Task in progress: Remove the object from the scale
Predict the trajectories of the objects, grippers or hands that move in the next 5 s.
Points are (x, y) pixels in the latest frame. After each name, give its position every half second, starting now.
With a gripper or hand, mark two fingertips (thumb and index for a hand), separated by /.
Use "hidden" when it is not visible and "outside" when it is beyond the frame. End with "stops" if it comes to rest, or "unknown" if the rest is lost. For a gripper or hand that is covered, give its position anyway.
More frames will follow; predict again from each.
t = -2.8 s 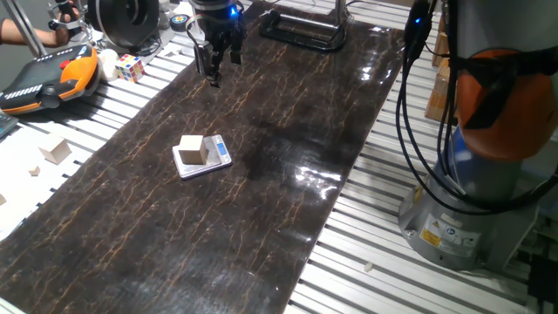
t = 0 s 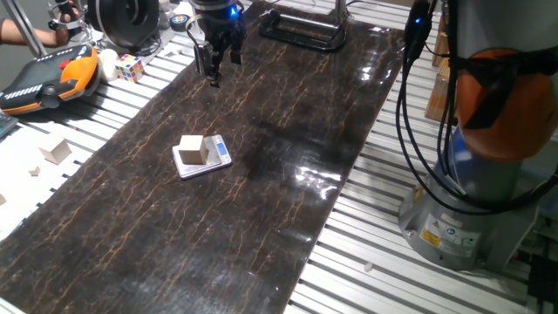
human hand: (68, 17)/(77, 11) (68, 17)/(77, 11) (68, 17)/(77, 11) (68, 17)/(77, 11) (68, 17)/(77, 11) (67, 17)/(76, 11) outside outside outside outside (47, 7)/(57, 1)
gripper: (217, 84)/(238, 62) (223, 84)/(234, 67) (228, 80)/(230, 74) (229, 77)/(229, 77) (229, 77)/(229, 77) (229, 77)/(229, 77) (229, 77)/(229, 77) (229, 78)/(229, 77) (217, 83)/(218, 78) (190, 107)/(196, 88) (183, 128)/(190, 103)

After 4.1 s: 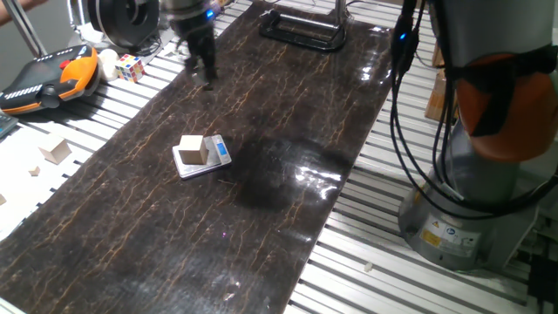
wooden cube: (193, 149) (193, 149) (193, 149) (193, 149) (193, 149) (192, 151) (191, 160) (196, 177) (196, 178) (197, 183) (205, 188)
human hand: outside outside (47, 7)/(57, 1) (49, 12)/(59, 5) (50, 16)/(60, 8) (49, 17)/(59, 9) stops
gripper: (211, 86)/(213, 79) (187, 112)/(194, 90) (183, 132)/(190, 107) (185, 149)/(194, 123) (188, 155)/(196, 130) (190, 155)/(195, 139) (188, 165)/(196, 149) (189, 182)/(200, 165) (189, 184)/(201, 166) (189, 188)/(201, 170) (186, 190)/(202, 167)

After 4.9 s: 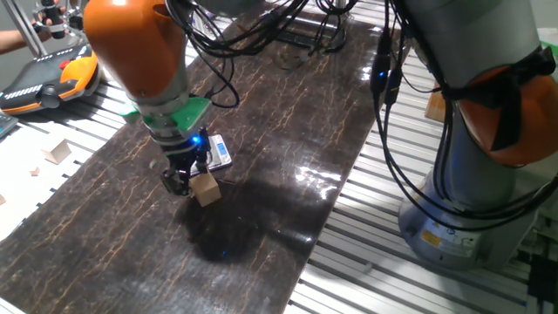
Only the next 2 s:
human hand: (50, 24)/(62, 16) (44, 6)/(55, 2) outside outside outside
gripper: (188, 191)/(202, 169) (187, 173)/(203, 150) (196, 139)/(203, 128) (205, 105)/(206, 105) (210, 97)/(210, 97)

